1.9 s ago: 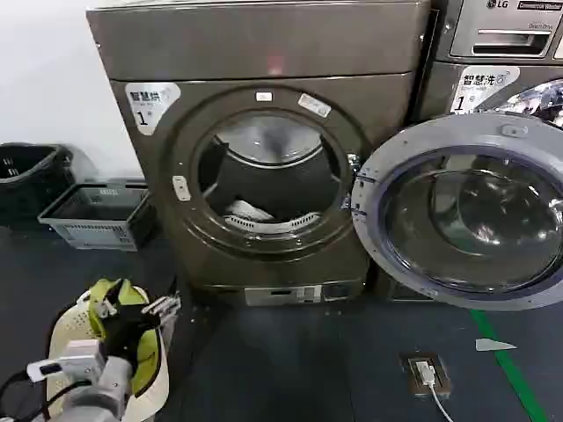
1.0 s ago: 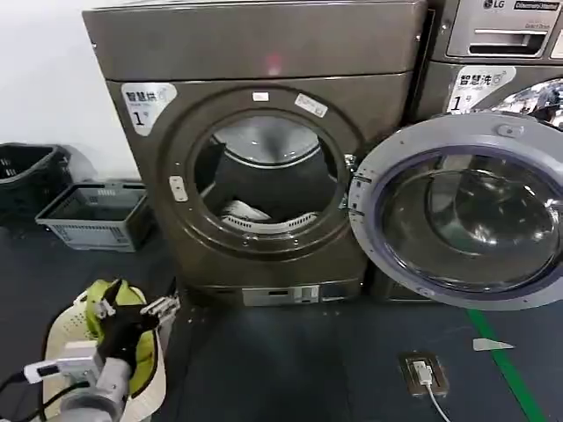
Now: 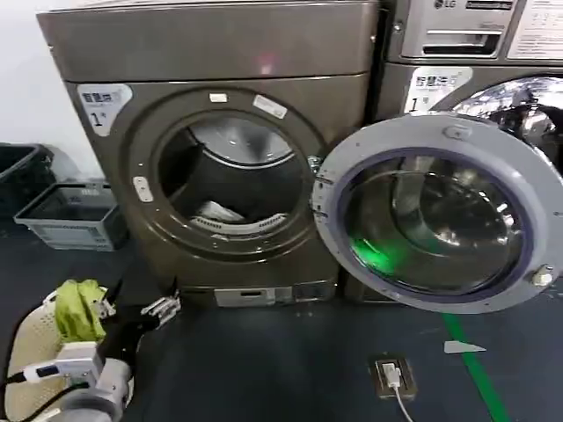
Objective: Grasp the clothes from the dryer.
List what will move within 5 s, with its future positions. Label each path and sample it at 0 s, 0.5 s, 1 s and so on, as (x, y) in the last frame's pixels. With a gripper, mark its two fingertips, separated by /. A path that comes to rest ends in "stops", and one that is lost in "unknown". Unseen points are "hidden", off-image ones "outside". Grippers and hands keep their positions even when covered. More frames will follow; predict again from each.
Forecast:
grey and white cloth: (220, 213) (206, 215) (206, 215) (204, 224) (202, 234) (201, 244) (198, 257) (196, 270) (194, 283) (191, 301) (190, 311)

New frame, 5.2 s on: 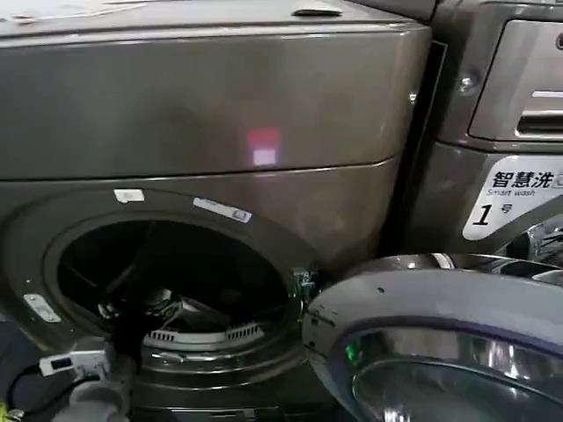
grey and white cloth: (190, 312) (192, 312) (192, 312) (192, 312) (192, 312) (192, 312) (189, 314) (189, 315) (191, 314) (196, 309) (210, 289)
robot's left gripper: (135, 282)/(176, 281) (154, 260)/(190, 267) (175, 252)/(198, 275) (197, 263)/(193, 294) (209, 276)/(194, 304) (216, 286)/(199, 313) (221, 304)/(204, 331) (219, 311)/(202, 339) (209, 328)/(209, 328) (212, 325)/(212, 325) (221, 293)/(221, 293)

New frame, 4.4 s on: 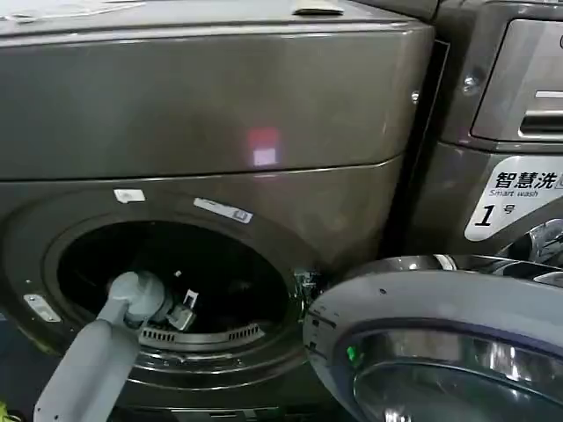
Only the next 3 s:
grey and white cloth: (193, 313) (207, 293) (221, 272) (228, 257) (223, 254) (216, 259) (214, 262)
robot's left gripper: (212, 326)/(212, 326) (217, 304)/(217, 304) (232, 250)/(232, 250) (222, 205)/(222, 205) (193, 202)/(193, 202) (182, 213)/(182, 213) (180, 219)/(180, 219)

